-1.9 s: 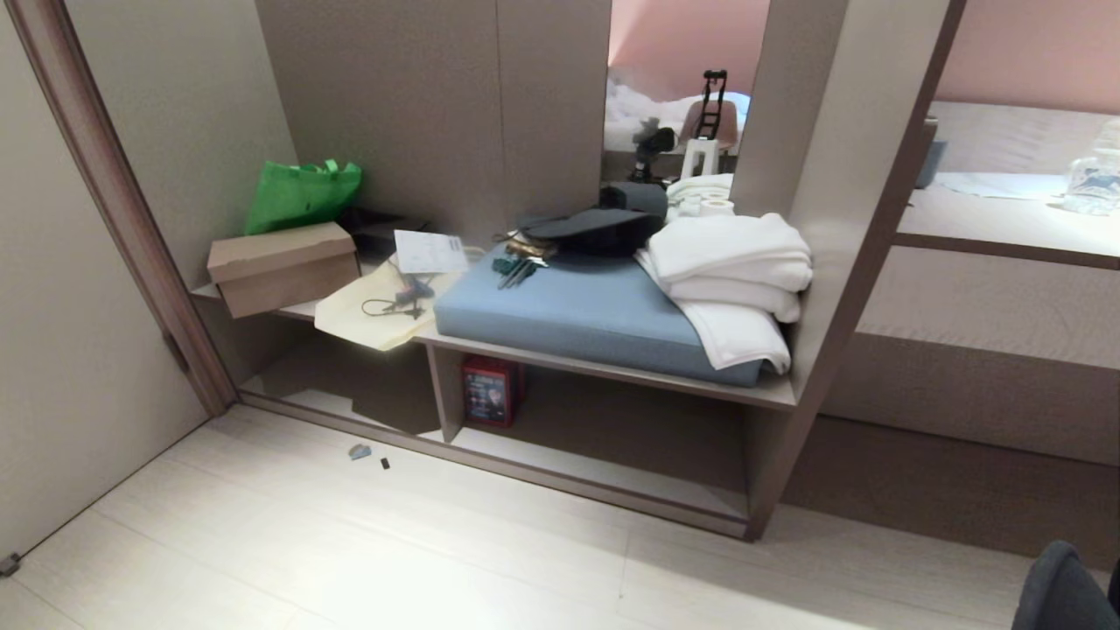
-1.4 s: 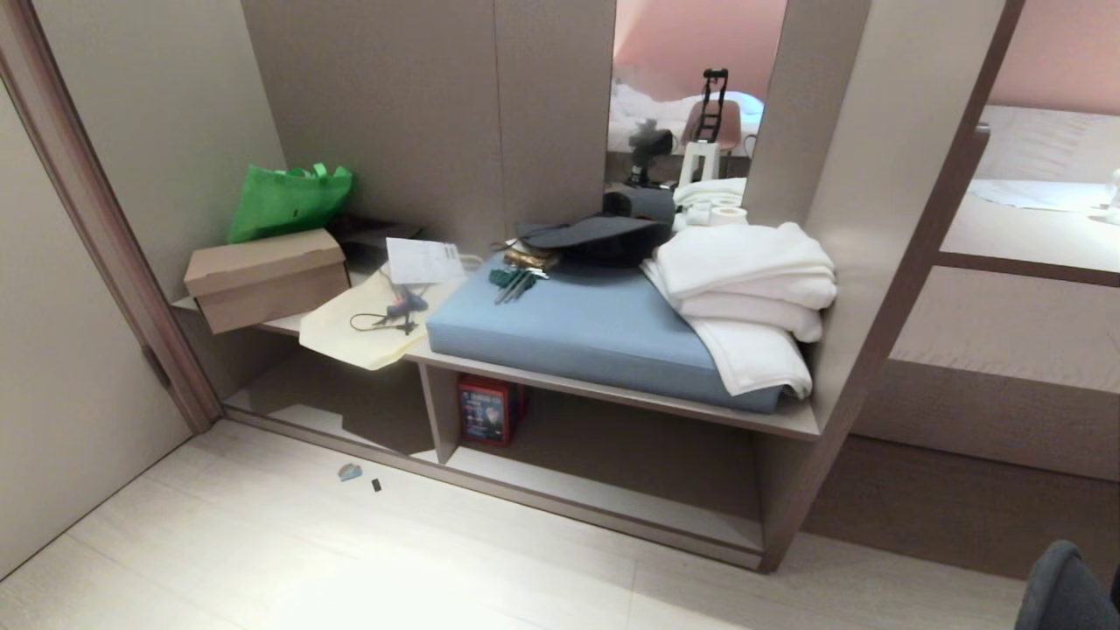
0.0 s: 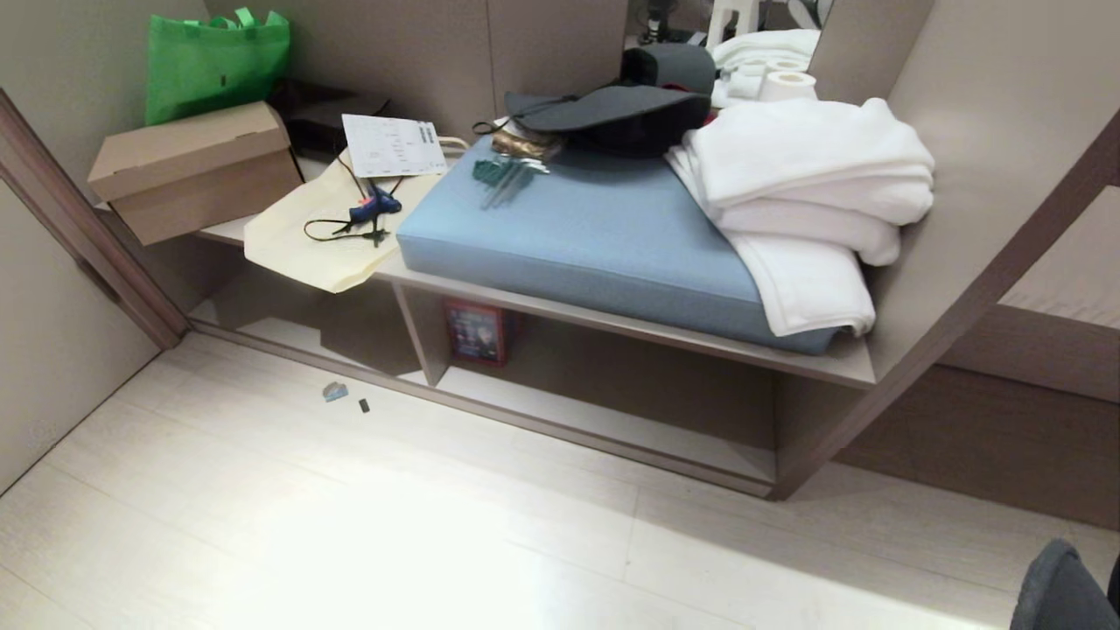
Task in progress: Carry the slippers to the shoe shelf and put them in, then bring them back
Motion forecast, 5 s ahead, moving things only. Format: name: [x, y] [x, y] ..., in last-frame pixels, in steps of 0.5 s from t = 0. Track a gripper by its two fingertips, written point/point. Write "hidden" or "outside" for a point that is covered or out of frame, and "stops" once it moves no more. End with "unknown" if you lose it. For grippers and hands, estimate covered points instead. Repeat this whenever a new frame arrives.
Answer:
dark slipper: [1061, 598] [1061, 598] [1061, 598] [1061, 598] [1061, 598] [1061, 598] [1061, 598] [1061, 598] [1053, 593] [1044, 585] [1034, 578]
dark slipper: [1115, 592] [1115, 592] [1115, 592] [1115, 592] [1115, 592] [1115, 592] [1115, 592] [1115, 592] [1111, 565] [1106, 532] [1101, 499]
robot's right gripper: outside outside outside outside outside outside outside outside outside outside [1103, 590]/[1107, 588]

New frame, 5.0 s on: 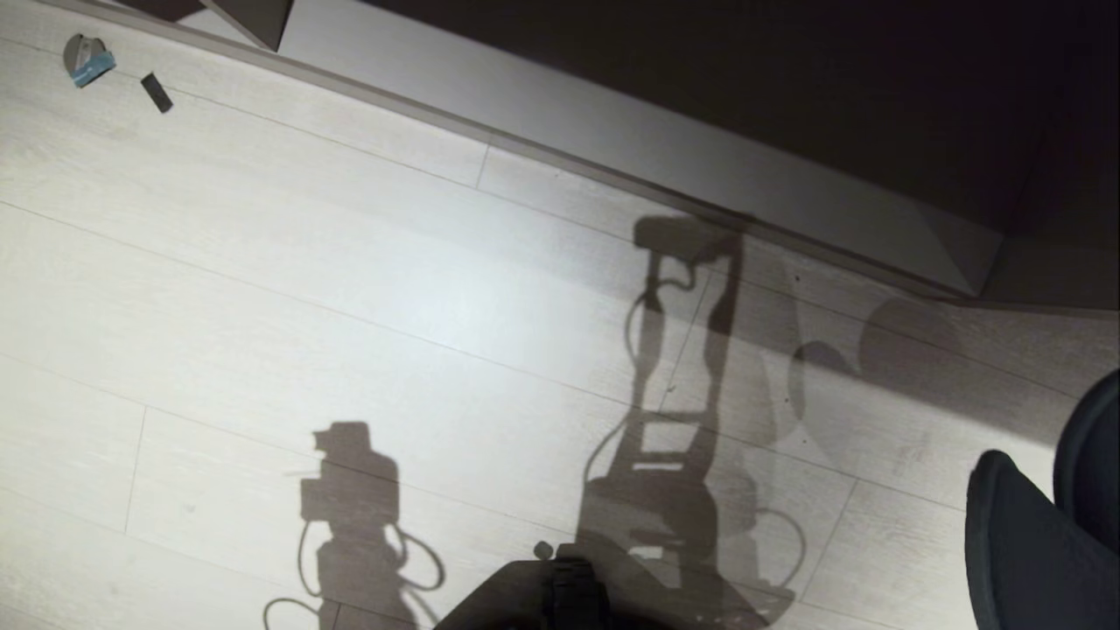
dark slipper: [1034, 578] [947, 410] [900, 299] [913, 277] [919, 263] [897, 228] [875, 193] [862, 153] [845, 122] [831, 109] [837, 111]
dark slipper: [1101, 499] [1020, 360] [984, 269] [1008, 254] [1017, 246] [1002, 216] [987, 185] [969, 153] [948, 126] [933, 116] [938, 118]
robot's right gripper: [1103, 590]/[1107, 588] [958, 357]/[961, 356] [896, 275]/[899, 275] [946, 248]/[949, 248] [940, 253]/[944, 253] [929, 227]/[932, 228] [924, 183]/[928, 184] [918, 151]/[921, 152] [906, 124]/[910, 125] [899, 112]/[902, 113] [893, 125]/[897, 126]

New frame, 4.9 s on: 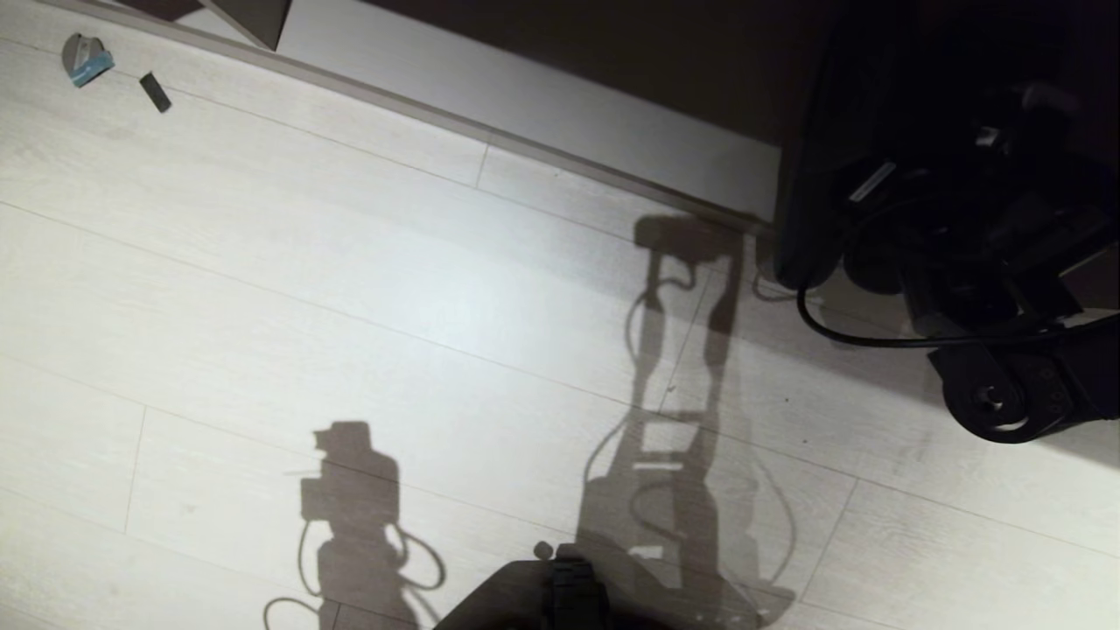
dark slipper: [837, 112] [839, 101] [842, 91] [840, 78] [832, 65] [826, 73] [824, 89] [825, 95] stops
dark slipper: [938, 119] [941, 109] [943, 99] [941, 86] [932, 72] [928, 78] [931, 94] [934, 103] stops
robot's right gripper: [893, 125]/[897, 126] [900, 117]/[904, 118] [915, 96]/[918, 97] [931, 52]/[934, 54] [918, 35]/[921, 36] [889, 29]/[941, 52] [871, 38]/[948, 69] [851, 66]/[940, 94] [842, 87]/[940, 109] [846, 130]/[951, 142] [873, 203]/[979, 197]

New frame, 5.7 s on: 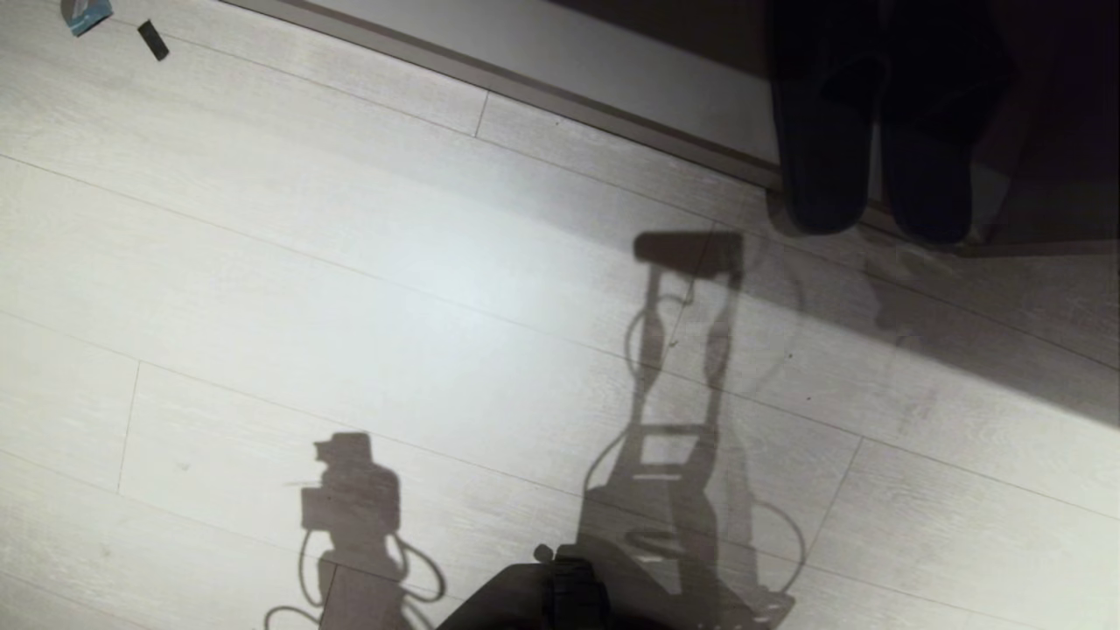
dark slipper: [826, 98] [817, 105] [808, 112] [797, 122] [759, 166] [733, 209] [714, 245] [699, 278] [685, 310] [676, 340] [668, 369]
dark slipper: [940, 108] [929, 115] [918, 122] [904, 131] [853, 176] [815, 217] [786, 252] [765, 284] [746, 315] [732, 344] [721, 373]

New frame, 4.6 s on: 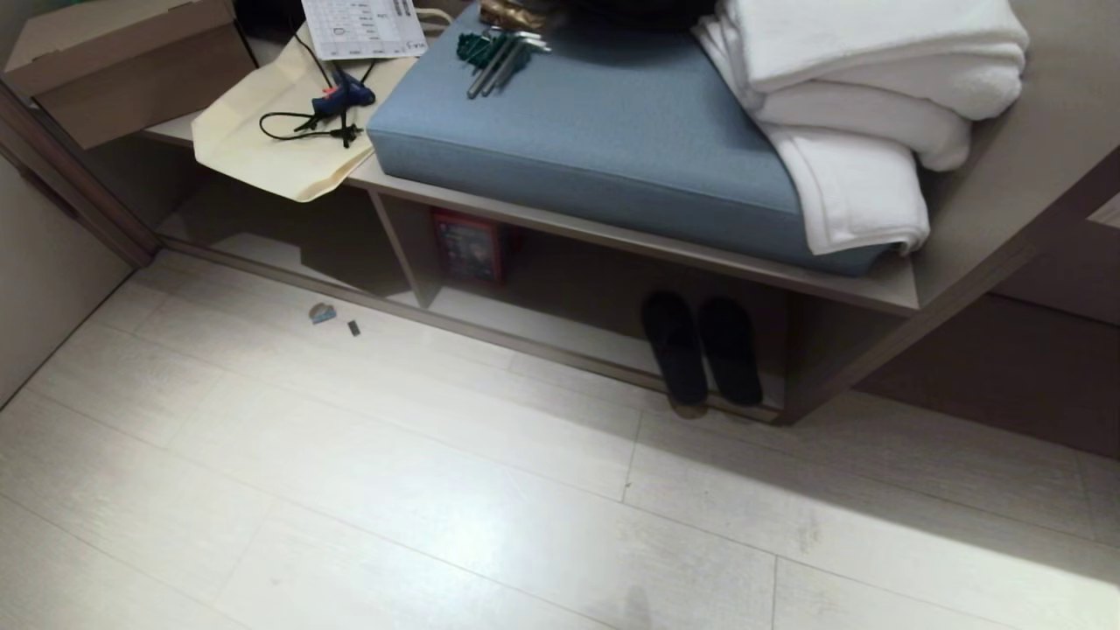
dark slipper: [674, 347] [666, 375] [661, 401] [658, 430] [655, 459] [655, 471] [652, 470] [621, 467] [540, 462] stops
dark slipper: [730, 350] [719, 378] [711, 404] [706, 431] [702, 459] [702, 472] [699, 472] [667, 466] [581, 452] stops

